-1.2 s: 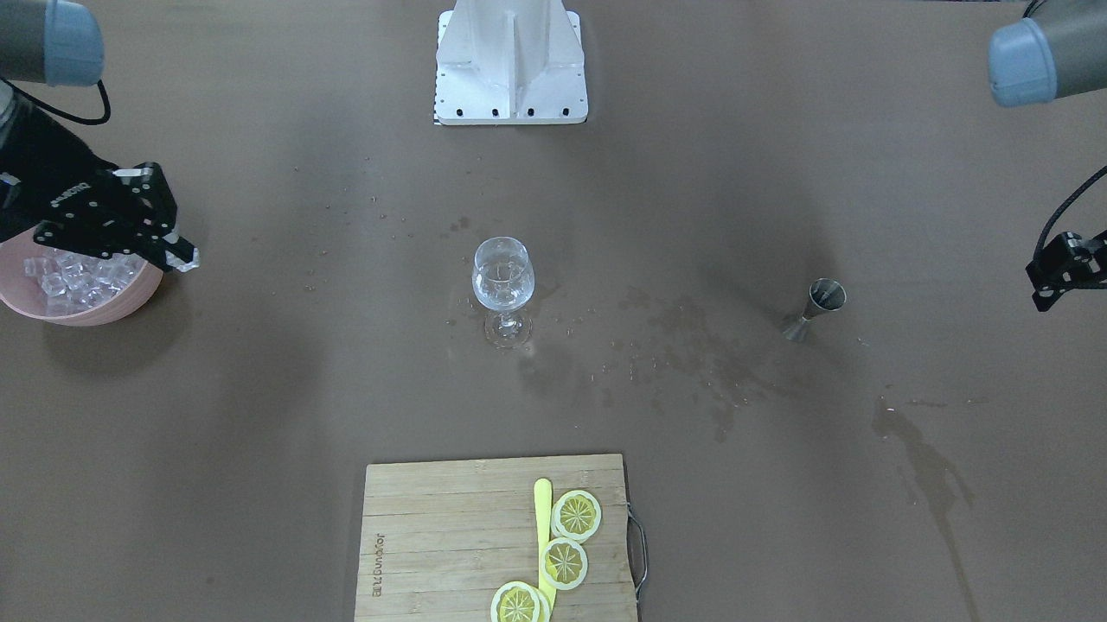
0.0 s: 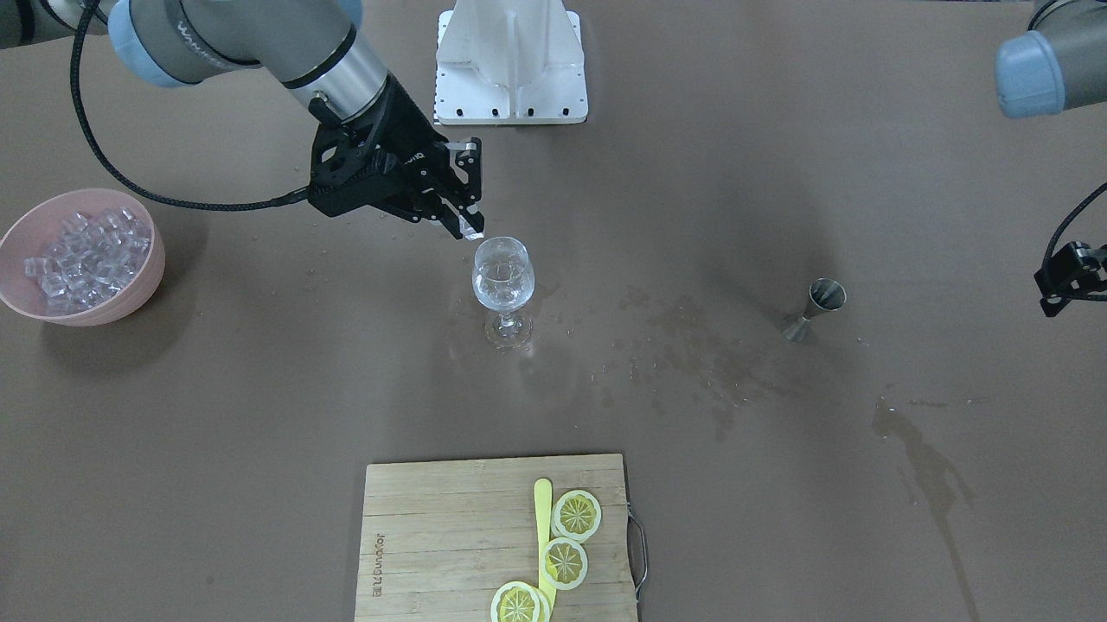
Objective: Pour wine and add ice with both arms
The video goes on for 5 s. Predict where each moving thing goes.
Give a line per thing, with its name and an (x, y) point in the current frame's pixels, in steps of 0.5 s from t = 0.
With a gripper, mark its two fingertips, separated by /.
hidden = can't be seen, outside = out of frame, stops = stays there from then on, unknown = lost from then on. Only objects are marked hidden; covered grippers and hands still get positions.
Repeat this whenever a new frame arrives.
clear ice cube: (474, 233) (488, 258) (502, 282) stops
robot's left gripper: outside/(1049, 309) outside/(1050, 311) outside/(1050, 312) outside/(1062, 309) outside/(1082, 300) outside outside outside outside outside outside
robot's right gripper: (482, 229)/(466, 235) (501, 232)/(486, 237) (512, 231)/(481, 243) (473, 230)/(402, 252) (269, 245)/(187, 266) (56, 257)/outside outside outside outside outside outside

